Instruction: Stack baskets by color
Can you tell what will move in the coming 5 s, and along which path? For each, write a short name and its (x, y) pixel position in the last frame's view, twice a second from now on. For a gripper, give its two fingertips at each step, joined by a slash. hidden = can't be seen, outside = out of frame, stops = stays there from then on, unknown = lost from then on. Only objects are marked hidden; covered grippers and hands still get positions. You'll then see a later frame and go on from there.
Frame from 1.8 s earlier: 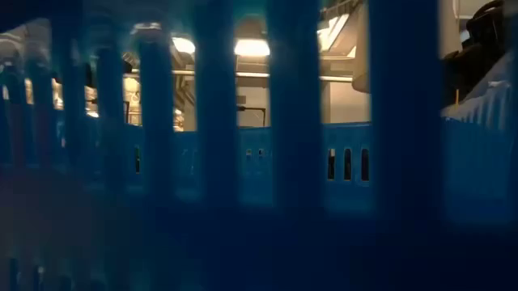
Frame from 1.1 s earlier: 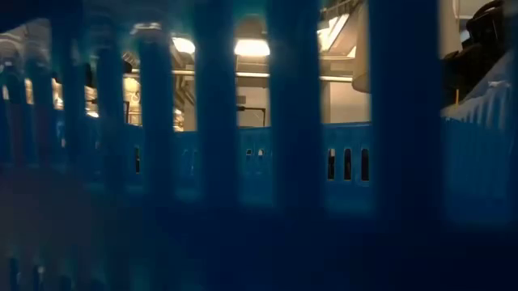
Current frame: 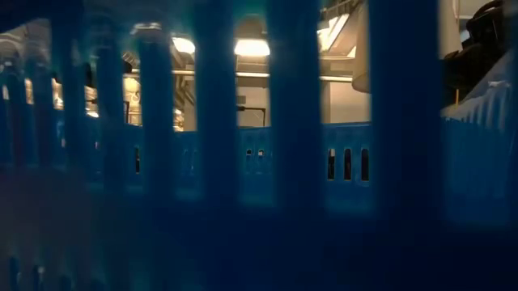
left gripper: (144, 79)/(152, 76) (122, 64)/(131, 60) (105, 51)/(115, 45) (106, 44)/(115, 39) (108, 44)/(118, 39) (152, 52)/(162, 48) (223, 64)/(234, 63) (260, 88)/(275, 86) (257, 94)/(280, 94) (245, 88)/(277, 89) (246, 102)/(277, 103)
right gripper: (409, 81)/(425, 87) (409, 81)/(425, 87) (408, 81)/(424, 87) (406, 81)/(422, 87) (406, 81)/(422, 87) (405, 76)/(422, 82) (402, 56)/(421, 62) (401, 37)/(421, 42) (401, 30)/(421, 34) stops

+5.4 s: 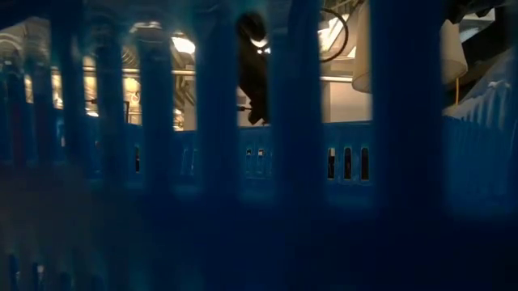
blue slotted basket: (217, 168) (217, 168) (217, 168) (203, 167) (183, 167) (183, 167) (183, 167) (183, 167) (180, 167) stops
left gripper: (253, 124)/(277, 123) (243, 134)/(266, 133) (233, 144)/(254, 144) (221, 153)/(242, 153) (234, 148)/(259, 147) (274, 126)/(303, 123) (242, 119)/(259, 109) (198, 142)/(219, 139) (190, 150)/(209, 149) (192, 149)/(209, 148) (194, 147)/(209, 147)

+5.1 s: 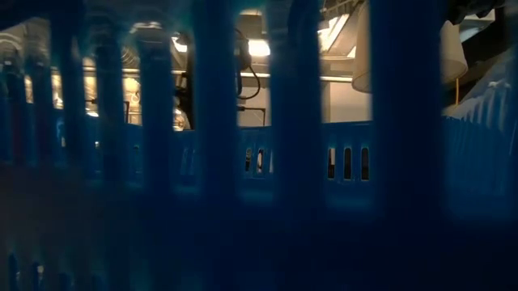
left gripper: (194, 147)/(209, 147) (191, 150)/(206, 150) (188, 152)/(202, 152) (188, 155)/(202, 155) (189, 150)/(204, 150) (193, 150)/(208, 150) (195, 145)/(210, 145) (195, 142)/(212, 142) (193, 147)/(211, 147) (190, 153)/(211, 153) (191, 127)/(210, 125)

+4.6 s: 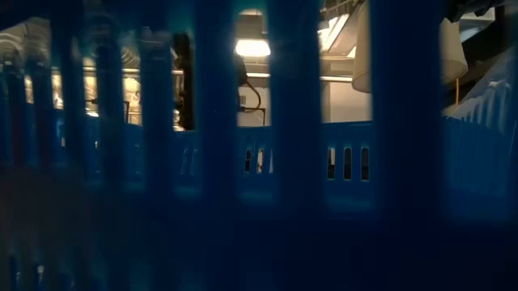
black slotted basket: (348, 167) (348, 167) (348, 167) (348, 167) (348, 167) (348, 167) (348, 167) (345, 167) (328, 147) (289, 109) (262, 118)
left gripper: (189, 154)/(210, 154) (191, 121)/(210, 118) (193, 101)/(210, 97) outside outside outside outside outside outside outside outside
right gripper: (401, 28)/(421, 32) (396, 31)/(418, 33) (382, 43)/(407, 44) (358, 75)/(384, 75) (329, 131)/(356, 133) (318, 153)/(342, 154) (319, 156)/(340, 158) (324, 168)/(336, 169) (316, 148)/(326, 148) (280, 107)/(290, 105) (255, 116)/(265, 115)

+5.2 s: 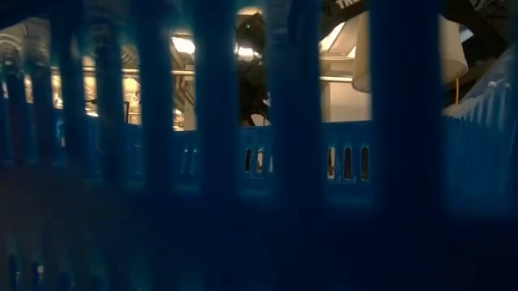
black slotted basket: (257, 136) (257, 160) stops
left gripper: outside outside outside outside outside outside (64, 82)/(82, 78) (45, 120)/(72, 118) (48, 133)/(73, 131) (54, 142)/(77, 141) (71, 148)/(82, 147)
right gripper: (253, 136)/(262, 136) (259, 157)/(269, 157) (260, 158)/(275, 158) (257, 116)/(280, 115) outside outside outside outside outside outside outside

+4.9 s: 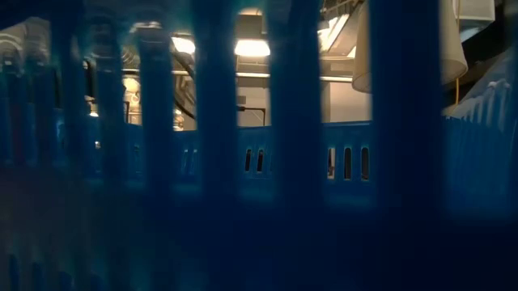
blue slotted basket: (85, 163) (92, 126) (160, 95) (170, 129) (174, 151) (175, 158) stops
left gripper: (68, 155)/(79, 154) (81, 122)/(91, 120) (162, 94)/(172, 92) (171, 127)/(180, 126) (170, 146)/(183, 144) (159, 113)/(176, 111) outside outside outside outside outside
right gripper: outside outside outside outside outside outside outside outside (303, 49)/(380, 47) (289, 78)/(362, 77) (265, 128)/(331, 128)

